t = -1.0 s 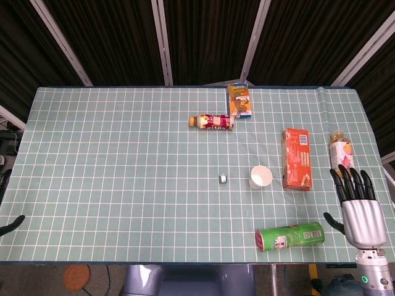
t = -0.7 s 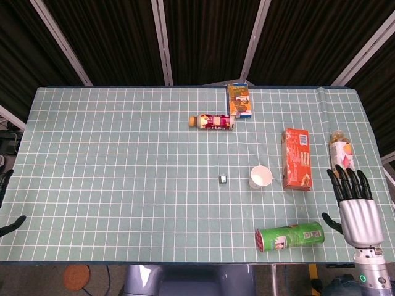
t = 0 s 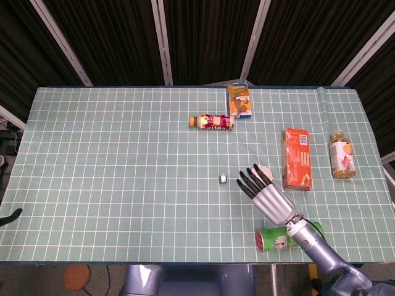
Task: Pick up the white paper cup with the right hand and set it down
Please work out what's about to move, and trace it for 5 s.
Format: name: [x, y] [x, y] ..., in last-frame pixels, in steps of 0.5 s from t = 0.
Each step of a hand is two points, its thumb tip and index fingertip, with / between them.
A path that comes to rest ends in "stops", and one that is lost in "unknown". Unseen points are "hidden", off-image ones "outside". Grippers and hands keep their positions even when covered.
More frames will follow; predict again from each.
white paper cup: [260, 177] [260, 177] [261, 177] [263, 177] [256, 183] [243, 194] [242, 197] [246, 194] [246, 194] [248, 199] hidden
right robot hand: [267, 200]/[238, 180] [259, 195]/[236, 167] [274, 188]/[249, 161] [272, 184]/[258, 161] [264, 188]/[254, 167] [250, 202]/[235, 179] [250, 208]/[228, 181] [244, 205]/[225, 184] [248, 204]/[226, 179] [251, 207]/[247, 189] [235, 196]/[233, 176]

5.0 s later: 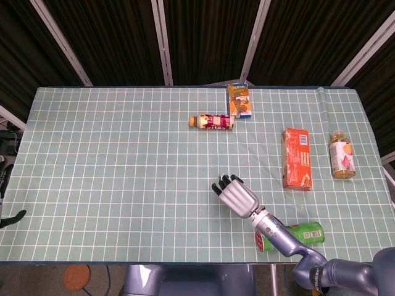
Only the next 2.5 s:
white paper cup: hidden [217, 167] [217, 165] [221, 168] [224, 175] [225, 180]
right robot hand: [235, 196]/[233, 176] [211, 176]/[206, 151] [212, 174]/[208, 149] [216, 176]/[212, 151] [218, 183]/[213, 155] [219, 190]/[213, 157]

